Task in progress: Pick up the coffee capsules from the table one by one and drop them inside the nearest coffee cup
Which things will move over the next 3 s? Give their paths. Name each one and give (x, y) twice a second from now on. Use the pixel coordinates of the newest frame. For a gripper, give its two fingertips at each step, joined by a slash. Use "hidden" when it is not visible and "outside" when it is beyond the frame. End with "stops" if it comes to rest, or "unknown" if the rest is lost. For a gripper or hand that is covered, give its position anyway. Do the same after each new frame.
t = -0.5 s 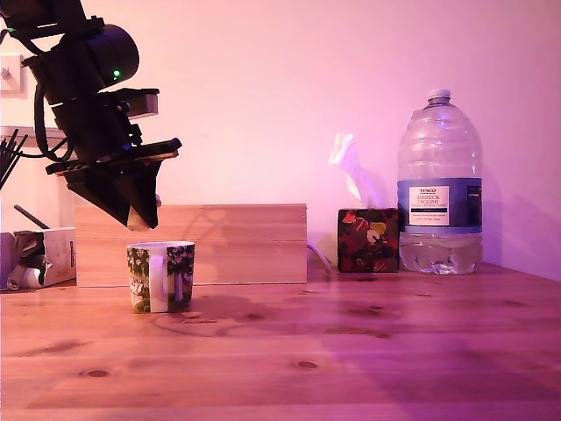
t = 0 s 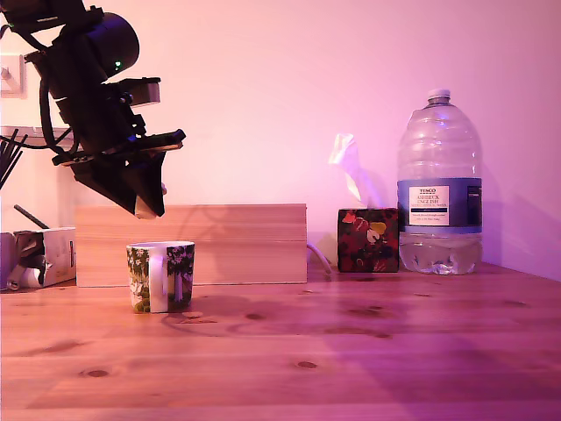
white coffee capsule: (149, 203) (152, 210) (155, 218) (157, 225) (154, 232) hidden hidden
black robot gripper: (139, 218)/(160, 217) (142, 225)/(163, 224) (144, 233)/(165, 232) (146, 239)/(167, 238) (140, 237)/(171, 236) (137, 222)/(177, 220) (137, 152)/(150, 151)

